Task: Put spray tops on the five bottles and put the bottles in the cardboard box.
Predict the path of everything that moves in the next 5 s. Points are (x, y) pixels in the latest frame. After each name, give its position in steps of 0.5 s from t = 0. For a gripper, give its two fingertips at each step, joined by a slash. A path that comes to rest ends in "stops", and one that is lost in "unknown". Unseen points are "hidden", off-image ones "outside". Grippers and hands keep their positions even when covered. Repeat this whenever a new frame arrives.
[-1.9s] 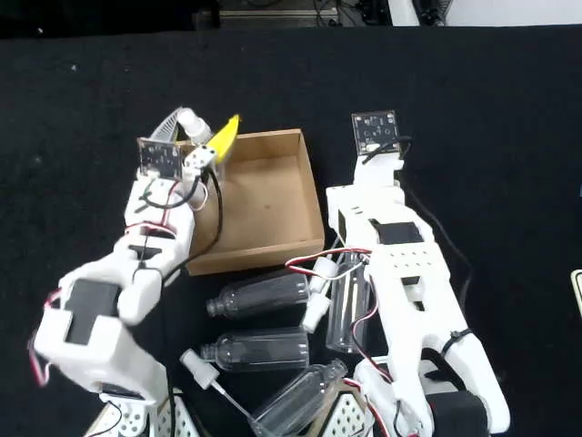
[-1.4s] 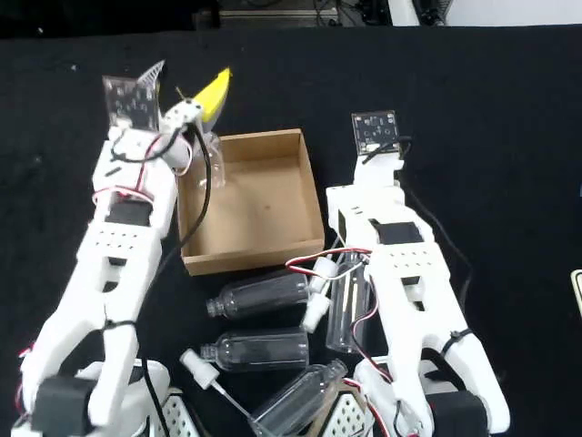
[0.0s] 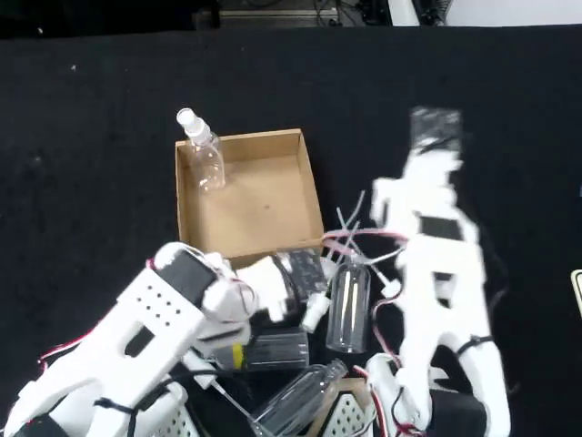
clear plastic bottle: (257, 351) (257, 351) (260, 349) (264, 347) (267, 341) (247, 228) (27, 164) (37, 206) (47, 248) (55, 285) (52, 294)
left gripper: (259, 314)/(240, 362) (274, 324)/(260, 368) (275, 329)/(265, 371) (274, 330)/(269, 371) (273, 326)/(273, 368) (235, 217)/(249, 257) (18, 135)/(56, 133) (12, 176)/(49, 165) (6, 217)/(42, 198) (1, 259)/(35, 230) (0, 284)/(29, 249)
right gripper: (400, 206)/(418, 206) outside outside outside outside outside (446, 202)/(464, 206) (417, 217)/(435, 219) (388, 232)/(407, 232) (366, 244)/(384, 242) (366, 244)/(384, 242)

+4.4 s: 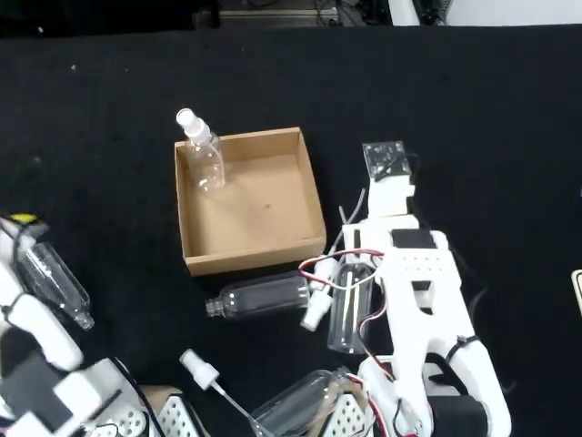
clear plastic bottle: (55, 281) (52, 294) (52, 293) (53, 296) (59, 308) (59, 308) (58, 310) (56, 311) (39, 306) (26, 302) (28, 300)
left gripper: (2, 250)/(36, 224) (0, 284)/(29, 249) outside (1, 297)/(28, 250) (5, 338)/(11, 296) (9, 335)/(23, 299) (28, 314)/(56, 307) (47, 293)/(89, 315) (29, 290)/(76, 306) (13, 288)/(63, 300) (10, 291)/(54, 303)

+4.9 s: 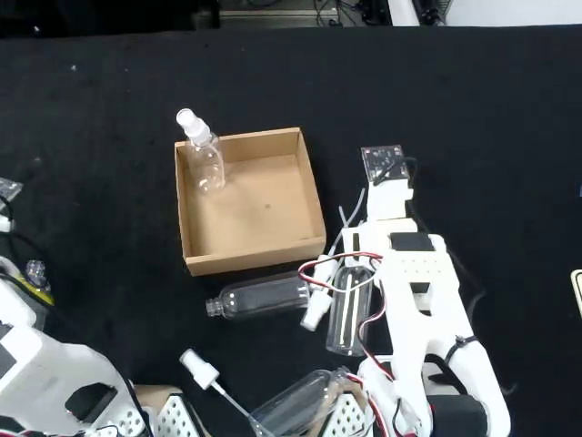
clear plastic bottle: (27, 300) (31, 299) (31, 299) (31, 298) (37, 296) (38, 294) (41, 267) (60, 258) hidden hidden hidden
left gripper: (9, 291)/(51, 303) (15, 290)/(65, 301) (15, 290)/(64, 301) (15, 289)/(62, 301) (22, 285)/(68, 298) (24, 285)/(67, 299) (26, 256)/(65, 265) (35, 239)/(72, 229) outside outside outside
right gripper: (365, 249)/(383, 247) (365, 249)/(383, 247) (365, 249)/(383, 247) (365, 249)/(383, 247) (365, 249)/(383, 247) (365, 249)/(383, 247) (365, 251)/(383, 249) (360, 242)/(378, 238) (322, 266)/(341, 258) (264, 318)/(284, 305) (207, 370)/(228, 351)

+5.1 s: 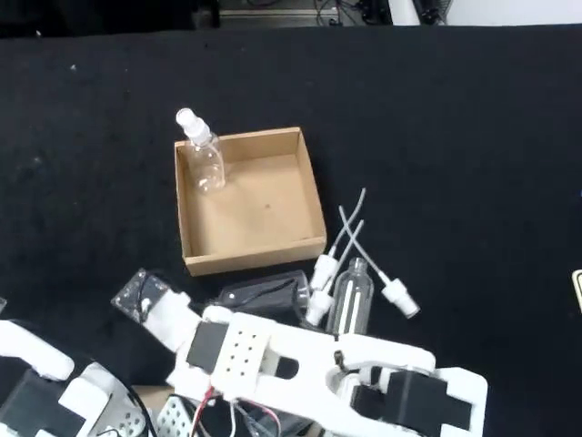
clear plastic bottle: hidden hidden hidden hidden (79, 245) (125, 223) (158, 214) (174, 207) (194, 202) stops
white spray top: (216, 385) (223, 367) (229, 349) (251, 250) (262, 134) (245, 83) (244, 79) (243, 79) (234, 87) (201, 114) (191, 115)
left gripper: outside outside outside outside (44, 218)/(80, 204) (101, 203)/(142, 194) (134, 191)/(177, 188) (153, 182)/(197, 181) (175, 177)/(220, 179) stops
right gripper: (195, 381)/(216, 361) (200, 359)/(221, 340) (205, 338)/(226, 320) (228, 239)/(258, 223) (240, 121)/(283, 109) (223, 68)/(271, 59) (221, 63)/(271, 55) (220, 63)/(270, 55) (210, 77)/(259, 62) (176, 109)/(220, 86) (166, 107)/(209, 85)

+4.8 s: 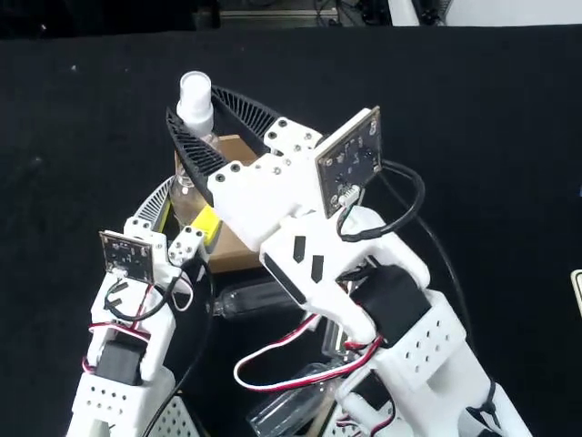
clear plastic bottle: (193, 204) (193, 204) (193, 204) (193, 204) (194, 204) (120, 195) (49, 199) (13, 222) hidden hidden hidden
white spray top: (193, 117) (189, 113) (178, 120) (184, 150) (188, 168) (106, 157) (26, 168) hidden hidden hidden hidden
left gripper: (176, 176)/(222, 181) (176, 176)/(222, 181) (176, 176)/(222, 181) (176, 176)/(222, 181) (176, 176)/(223, 181) (92, 166)/(145, 157) (14, 175)/(59, 153) (0, 214)/(14, 183) (0, 241)/(0, 206) (0, 255)/(0, 220) (0, 245)/(3, 213)
right gripper: (168, 109)/(210, 86) (163, 103)/(206, 82) (151, 112)/(186, 88) (165, 137)/(205, 103) (271, 151)/(306, 122) (330, 182)/(360, 171) (326, 196)/(356, 188) stops

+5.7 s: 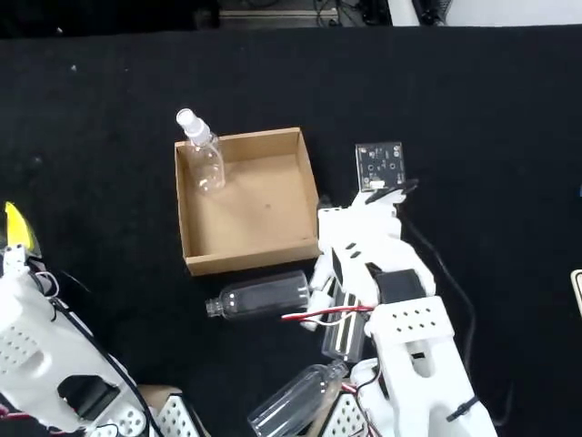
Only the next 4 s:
clear plastic bottle: (4, 244) (5, 245) (8, 240) (13, 230) (27, 219) (81, 200) (146, 186) (181, 187) (193, 189)
white spray top: hidden hidden hidden hidden (9, 198) (61, 171) (129, 154) (168, 153) (182, 156)
left gripper: (0, 232)/(7, 202) (0, 234)/(11, 205) (0, 228)/(13, 199) (0, 218)/(15, 188) (0, 202)/(31, 176) (47, 177)/(95, 159) (118, 163)/(167, 152) (157, 161)/(205, 155) (170, 161)/(216, 158)

